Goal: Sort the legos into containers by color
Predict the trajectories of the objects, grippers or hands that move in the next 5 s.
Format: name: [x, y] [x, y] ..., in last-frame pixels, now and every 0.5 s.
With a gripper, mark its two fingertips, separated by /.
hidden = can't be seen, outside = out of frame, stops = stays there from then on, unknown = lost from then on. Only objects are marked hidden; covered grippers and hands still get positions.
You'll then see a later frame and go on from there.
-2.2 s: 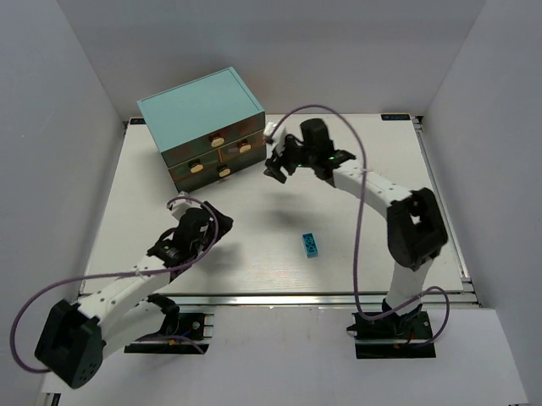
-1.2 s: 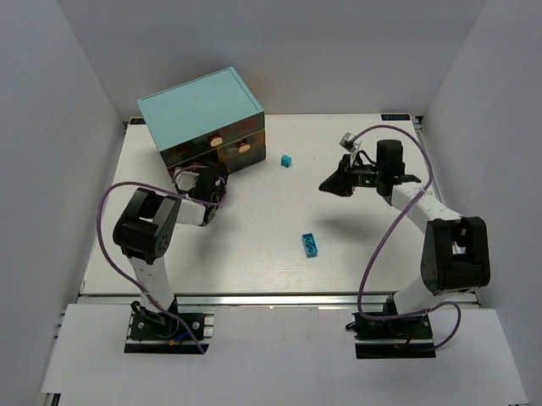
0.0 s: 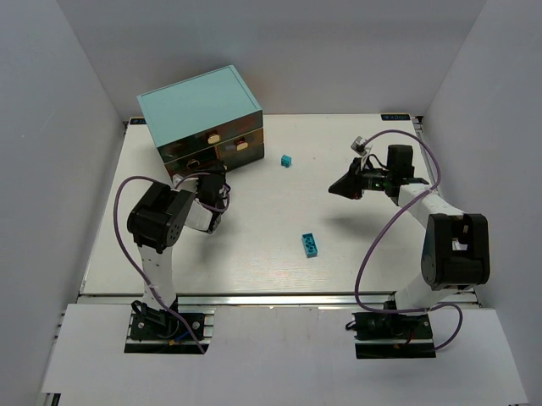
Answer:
long teal lego brick: [310, 245] [310, 245] [310, 245] [310, 245] [310, 245] [310, 245] [310, 245] [311, 243] [312, 239] hidden [232, 173]
wide translucent drawer with gold knob: [217, 165] [219, 168] [221, 171] [223, 175] stops
robot's left gripper: [216, 173]/[217, 161] [216, 171]/[216, 165] [218, 174]/[218, 169] [227, 187]/[227, 181] [234, 195]/[234, 177] [226, 215]/[234, 193] [198, 247]/[212, 223] [182, 235]/[198, 212] stops
robot's right gripper: [329, 189]/[330, 187] [331, 191]/[332, 190] [331, 192]/[332, 191] [330, 196]/[332, 193] [325, 214]/[329, 202] [315, 234]/[319, 221] [303, 236]/[321, 223] [310, 247]/[320, 241] [288, 218]/[292, 210] [241, 162]/[241, 152] [233, 160]/[231, 138]

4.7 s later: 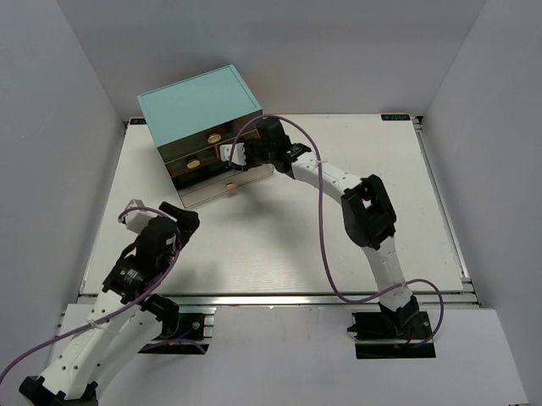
small teal lego brick: hidden hidden [286, 161] [286, 161] [286, 161] [287, 161] [276, 156] hidden hidden [249, 163] hidden
robot's left gripper: [178, 233]/[194, 213] [181, 232]/[198, 213] [182, 234]/[197, 216] [184, 231]/[199, 214] [186, 232]/[202, 215] [187, 233]/[203, 215] [195, 238]/[211, 221] [201, 237]/[217, 221] [207, 235]/[222, 222] [236, 197]/[236, 197] [237, 186]/[238, 186]
robot's right gripper: [237, 159]/[236, 149] [232, 159]/[231, 136] [272, 141]/[283, 129] [297, 165]/[306, 150] [290, 169]/[297, 152] [284, 166]/[286, 162] [296, 166]/[298, 160] [240, 158]/[240, 152] [239, 167]/[240, 155] [294, 150]/[294, 150] [319, 167]/[319, 167]

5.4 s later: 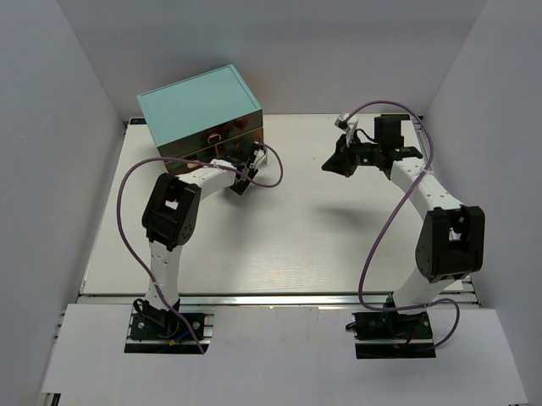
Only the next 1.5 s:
robot's left gripper: [224, 181]/[234, 189] [216, 171]/[236, 185] [217, 184]/[228, 190] [237, 192]/[241, 193]
robot's right gripper: [322, 167]/[322, 167] [326, 166]/[326, 166] [327, 173]/[327, 173] [328, 194]/[338, 183]

